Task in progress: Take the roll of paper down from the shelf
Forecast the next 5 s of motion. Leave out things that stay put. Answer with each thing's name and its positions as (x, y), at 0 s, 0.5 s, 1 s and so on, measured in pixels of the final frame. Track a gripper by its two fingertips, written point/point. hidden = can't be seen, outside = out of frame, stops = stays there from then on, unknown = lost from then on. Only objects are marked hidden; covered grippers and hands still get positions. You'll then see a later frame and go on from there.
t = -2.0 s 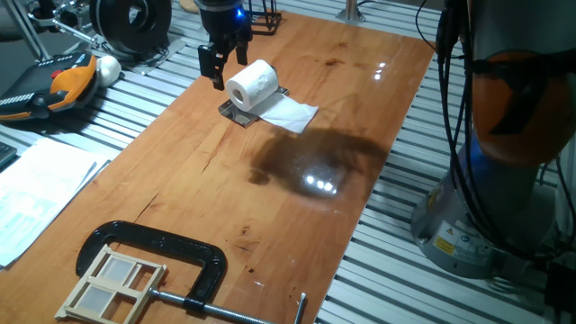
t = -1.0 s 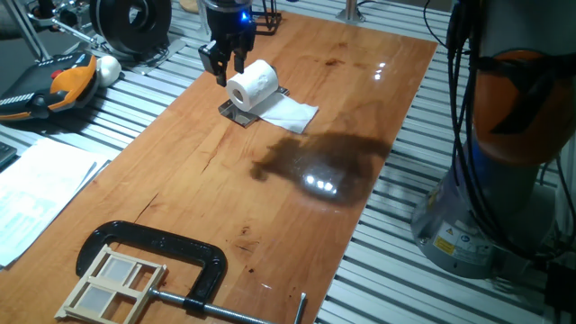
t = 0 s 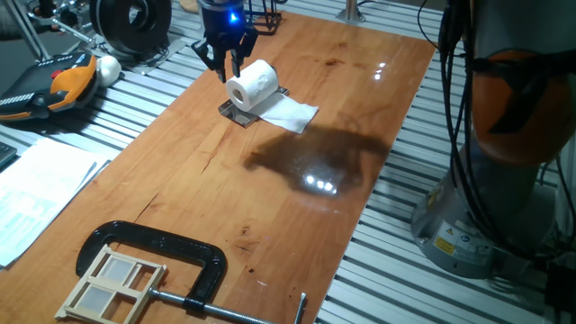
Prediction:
gripper: (226, 78)/(236, 75) (224, 78)/(237, 74) (224, 77)/(237, 74) (223, 75)/(237, 74) (224, 76)/(237, 74) (222, 80)/(236, 79) (221, 91)/(235, 90) (223, 78)/(236, 77) (232, 64)/(245, 65) (238, 57)/(251, 58) (238, 56)/(250, 58)

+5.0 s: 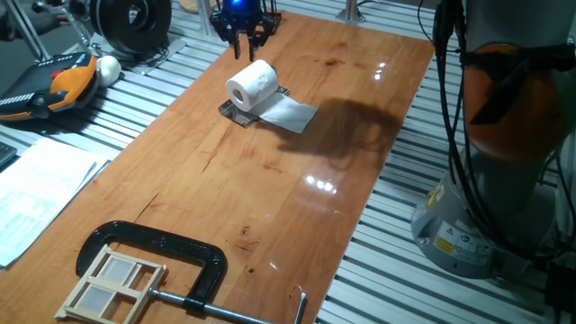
gripper: (238, 56)/(250, 58) (239, 56)/(250, 58) (235, 53)/(254, 59) (233, 49)/(251, 55) (230, 44)/(252, 51) (227, 40)/(257, 50) (229, 43)/(260, 55) (231, 49)/(261, 60) (232, 50)/(263, 61) stops

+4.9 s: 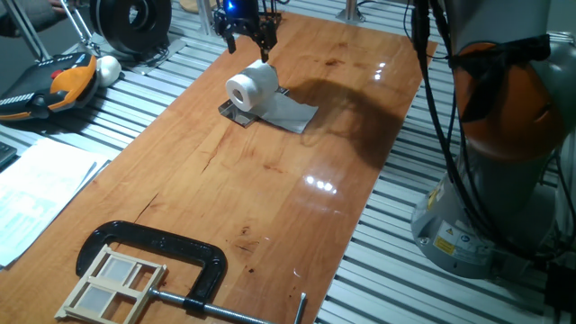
white toilet paper roll: (252, 86) (252, 86) (252, 86) (252, 86) (252, 86) (253, 88) (251, 90) (246, 95) (240, 101) stops
gripper: (233, 52)/(263, 60) (233, 56)/(263, 66) (234, 67)/(262, 78) (234, 73)/(262, 84) (235, 79)/(262, 90) (240, 83)/(259, 90) (237, 81)/(257, 88) (231, 88)/(251, 96) (225, 92)/(245, 100) stops

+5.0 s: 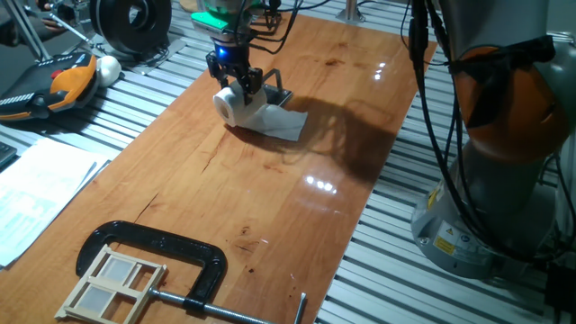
white toilet paper roll: (239, 103) (239, 103) (238, 104) (228, 114) (221, 122) (215, 129) (216, 134) (215, 138) stops
gripper: (225, 93)/(245, 102) (225, 94)/(245, 101) (224, 96)/(245, 103) (213, 104)/(234, 112) (204, 112)/(226, 120) (199, 120)/(223, 125) (200, 127)/(226, 128) (201, 132)/(227, 130) (201, 137)/(226, 131) stops

